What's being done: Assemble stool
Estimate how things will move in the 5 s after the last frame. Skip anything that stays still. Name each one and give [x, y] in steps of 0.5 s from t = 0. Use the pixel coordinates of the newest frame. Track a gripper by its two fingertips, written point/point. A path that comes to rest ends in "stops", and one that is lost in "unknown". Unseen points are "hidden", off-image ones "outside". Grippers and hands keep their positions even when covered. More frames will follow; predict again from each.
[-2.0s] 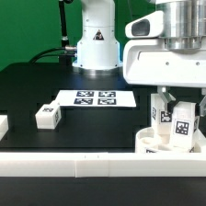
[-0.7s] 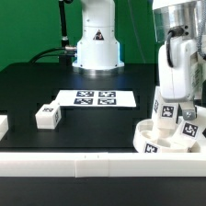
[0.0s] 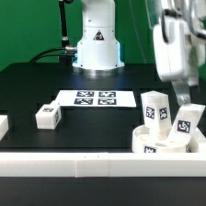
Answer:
gripper: [196, 100]/[191, 108] [166, 78]/[162, 82] [151, 79]/[151, 81] [87, 79]/[90, 80] [76, 81]/[101, 83] [67, 85]/[102, 84] [35, 96]/[68, 97] [39, 96]/[70, 96] [32, 99]/[62, 99] [32, 109]/[61, 110] [35, 118]/[64, 119]

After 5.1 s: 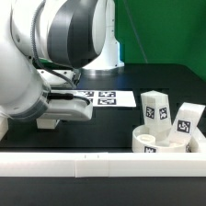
white tagged stool leg: [49, 115] [51, 106] [84, 89] [109, 86] [126, 92] [136, 100] [148, 107] [152, 110] [152, 111] [150, 108] [147, 109]
gripper: [36, 118]/[65, 119] [43, 109]/[59, 109] [82, 80]/[99, 84] [90, 88]/[107, 92] [115, 90]/[136, 91] [133, 94]/[154, 94] [144, 99]/[165, 99] [142, 104]/[164, 104] [143, 104]/[164, 104] [139, 102]/[161, 103] [138, 101]/[159, 102]

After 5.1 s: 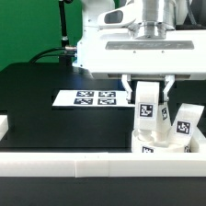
white tagged stool leg: [185, 127] [183, 125] [183, 125] [183, 125] [183, 126] [183, 126] [183, 126] [183, 126] [183, 126] [187, 127] [183, 131]
white tagged stool leg: [156, 113] [156, 112] [156, 112] [156, 113] [155, 113] [155, 113] [155, 113] [155, 113] [155, 113] [162, 113] [175, 115]
white tagged stool leg: [146, 109] [145, 113] [146, 115] [146, 116] [146, 117] [146, 117] [146, 117] [146, 117] [144, 117] [151, 117] [154, 117]
gripper: [136, 103]/[157, 104] [137, 107]/[157, 107] [136, 111]/[156, 112] [128, 93]/[169, 93] [124, 93]/[165, 92] [111, 94]/[149, 94] [122, 97]/[158, 98] [129, 103]/[160, 106] [136, 104]/[153, 105] [149, 104]/[153, 106] [162, 103]/[155, 106]

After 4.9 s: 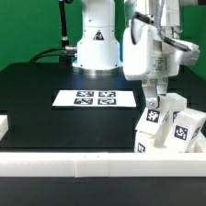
white tagged stool leg: [185, 131] [176, 132] [175, 132] [175, 132] [175, 132] [175, 132] [175, 132] [175, 132] [175, 132] [175, 132] [177, 132]
white tagged stool leg: [174, 115] [178, 116] stops
white tagged stool leg: [154, 117] [152, 117] [151, 117] [151, 117] [151, 117] [151, 117] [151, 117] [151, 117] [151, 117] [150, 117] [149, 117]
gripper: [161, 104]/[155, 106] [161, 104]/[148, 107] [152, 88]/[138, 91] [140, 86]/[146, 85] [140, 89]/[172, 86] [131, 91]/[171, 87] [134, 93]/[170, 89] [135, 95]/[169, 90] [132, 99]/[165, 93] [131, 101]/[160, 97] [135, 101]/[153, 98]

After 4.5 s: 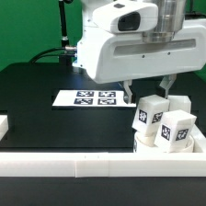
white tagged stool leg: [175, 132] [177, 132] [180, 131] [181, 131] [179, 132] [177, 132] [180, 132] stops
white tagged stool leg: [178, 117] [177, 116] [176, 116] [174, 115] [174, 115] [173, 115] [176, 116] stops
white tagged stool leg: [150, 117] [149, 117] [147, 118] [145, 118] [144, 118] stops
gripper: [131, 101]/[160, 97] [135, 101]/[153, 98] [138, 100]/[158, 102] [147, 99]/[159, 105] [150, 99]/[152, 106] [152, 100]/[146, 106] [157, 94]/[149, 105] [153, 85]/[156, 96] [139, 88]/[171, 95] [132, 92]/[171, 93] [134, 96]/[170, 92]

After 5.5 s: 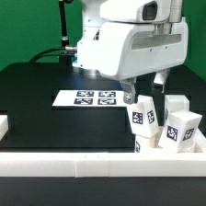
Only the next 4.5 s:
white tagged stool leg: [176, 116] [176, 116] [174, 115] [171, 115] [172, 115] [173, 115] [174, 115] [175, 115] stops
white tagged stool leg: [143, 117] [143, 117] [142, 118] [142, 118] [147, 119] [151, 120] [152, 121] [151, 122] stops
gripper: [134, 101]/[155, 93] [130, 107]/[150, 98] [136, 106]/[148, 102] [134, 106]/[150, 103] [138, 104]/[158, 106] [145, 103]/[160, 108] [154, 105]/[155, 109] [159, 106]/[151, 110] [162, 90]/[158, 96] [151, 90]/[172, 94]

